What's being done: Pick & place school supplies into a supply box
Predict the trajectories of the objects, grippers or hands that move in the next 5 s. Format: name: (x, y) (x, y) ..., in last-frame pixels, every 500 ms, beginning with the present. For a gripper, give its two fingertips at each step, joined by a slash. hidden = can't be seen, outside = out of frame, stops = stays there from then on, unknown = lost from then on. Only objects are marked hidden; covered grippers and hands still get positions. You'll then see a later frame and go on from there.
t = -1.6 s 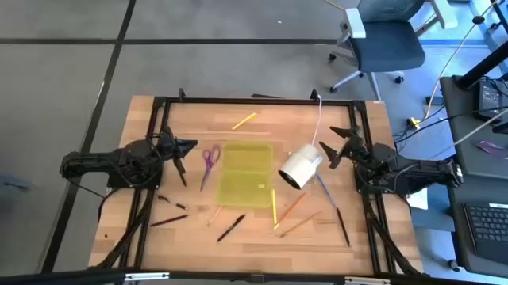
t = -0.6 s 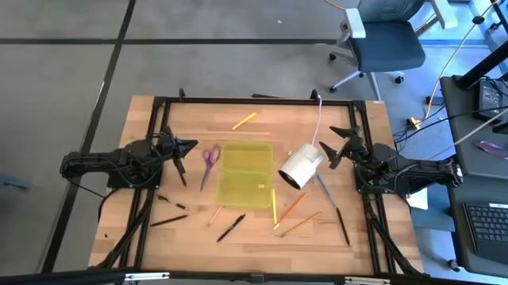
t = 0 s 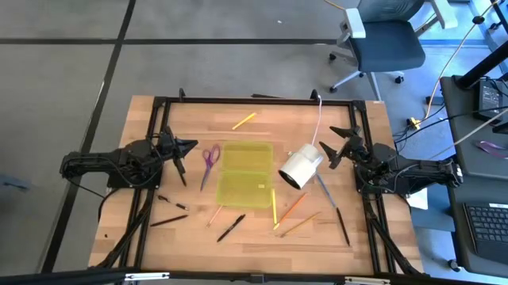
robot's left gripper: (198, 142)/(198, 142) (198, 142)/(198, 142) (198, 142)/(198, 142) (197, 139)/(197, 140) (194, 134)/(196, 136) (190, 127)/(194, 131) (197, 124)/(203, 128) (178, 147)/(186, 148) (171, 155)/(179, 156) (172, 159)/(179, 160) (179, 160)/(185, 160)

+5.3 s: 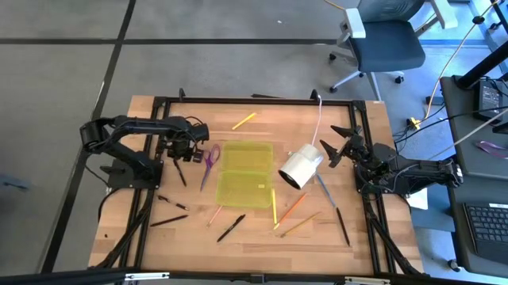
black pen: (179, 171) (179, 171) (179, 171) (179, 171) (179, 171) (180, 172) (180, 173) (180, 171) (188, 167) (194, 164) (213, 156)
robot's left gripper: (178, 160)/(183, 161) (171, 161)/(179, 164) (172, 162)/(183, 164) (170, 168)/(180, 169) (173, 170)/(181, 171) (179, 171)/(184, 171) (182, 170)/(184, 171) (182, 169)/(183, 170) (194, 164)/(195, 165) (195, 163)/(196, 164) (226, 152)/(227, 152)

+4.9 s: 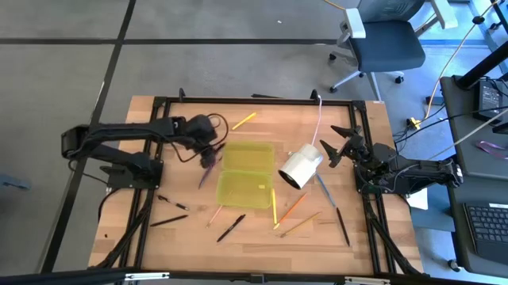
black pen: (211, 153) (221, 169) (233, 178) (238, 184) stops
robot's left gripper: (217, 152)/(218, 153) (240, 167)/(240, 168) (245, 178)/(245, 179) (242, 184)/(242, 186) (242, 183)/(242, 186) (243, 175)/(243, 182) (240, 156)/(240, 163) (236, 153)/(235, 161) stops
robot's right gripper: (320, 140)/(331, 126) (320, 140)/(331, 126) (320, 140)/(331, 126) (320, 140)/(331, 126) (320, 140)/(331, 126) (321, 138)/(331, 125) (328, 140)/(335, 127) (328, 175)/(342, 167) (324, 189)/(337, 176) (321, 187)/(334, 174) (321, 183)/(334, 173)

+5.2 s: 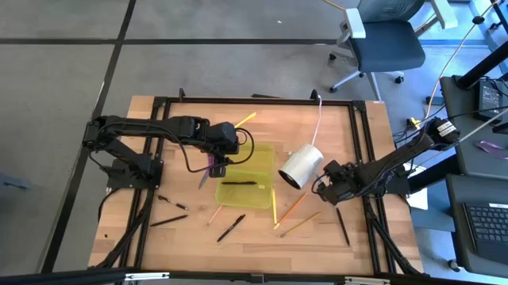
blue pen: (325, 190) (325, 190) (325, 190) (325, 190) (325, 190) (325, 190) (320, 189) (303, 190) (293, 165) (285, 151) (280, 151)
robot's left gripper: (233, 154)/(232, 162) (233, 154)/(232, 162) (234, 154)/(233, 162) (234, 154)/(233, 162) (234, 154)/(233, 162) (234, 154)/(233, 162) (234, 154)/(233, 162) (235, 155)/(235, 162) (271, 167)/(267, 175) (288, 161)/(285, 170) (288, 157)/(285, 166)
robot's right gripper: (318, 186)/(331, 175) (315, 189)/(325, 176) (315, 187)/(326, 175) (317, 182)/(328, 174) (321, 180)/(327, 175) (322, 180)/(324, 178) (320, 187)/(321, 185) (308, 208)/(309, 206) (289, 146)/(291, 143) (280, 148)/(281, 145) (277, 151)/(278, 147)

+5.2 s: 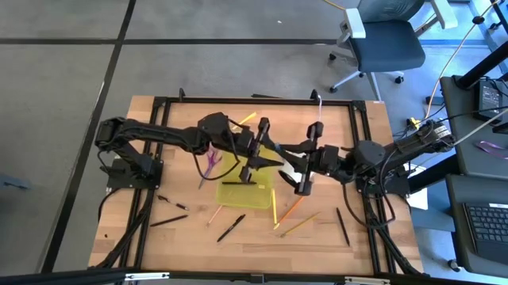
blue pen: (279, 150) (278, 150) (278, 150) (268, 148) (244, 166) (240, 179) (239, 183) stops
robot's left gripper: (287, 154)/(283, 163) (286, 150)/(283, 157) (285, 152)/(285, 153) (271, 149)/(271, 150) (244, 168)/(244, 168) (236, 183)/(236, 183) (235, 183)/(235, 184) (237, 183)/(237, 184) stops
robot's right gripper: (277, 149)/(277, 146) (276, 149)/(277, 146) (275, 151)/(276, 145) (292, 149)/(299, 137) (292, 147)/(298, 137) (290, 151)/(297, 142) (309, 182)/(316, 178) (331, 214)/(340, 212) (336, 216)/(345, 214) stops

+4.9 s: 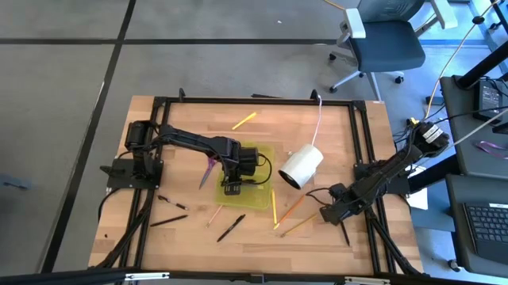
black pencil: (343, 227) (344, 227) (334, 220) (303, 189) (287, 157) (284, 152) (282, 150) (281, 151) (280, 152) (275, 155) (271, 158)
robot's left gripper: (239, 180)/(238, 186) (237, 179)/(236, 185) (243, 168)/(243, 174) (261, 165)/(259, 171) (274, 172)/(271, 177) (280, 162)/(279, 167) (285, 157)/(284, 162) (282, 150)/(281, 152) (283, 149)/(282, 152) (282, 151)/(281, 153) (262, 159)/(262, 161)
robot's right gripper: (337, 215)/(344, 212) (339, 214)/(341, 213) (326, 213)/(327, 212) (301, 175)/(302, 174) (287, 146)/(288, 144) (285, 145)/(286, 142) (282, 146)/(283, 143) (282, 147)/(283, 144) (277, 146)/(278, 144) (276, 148)/(277, 145) (289, 163)/(293, 155)

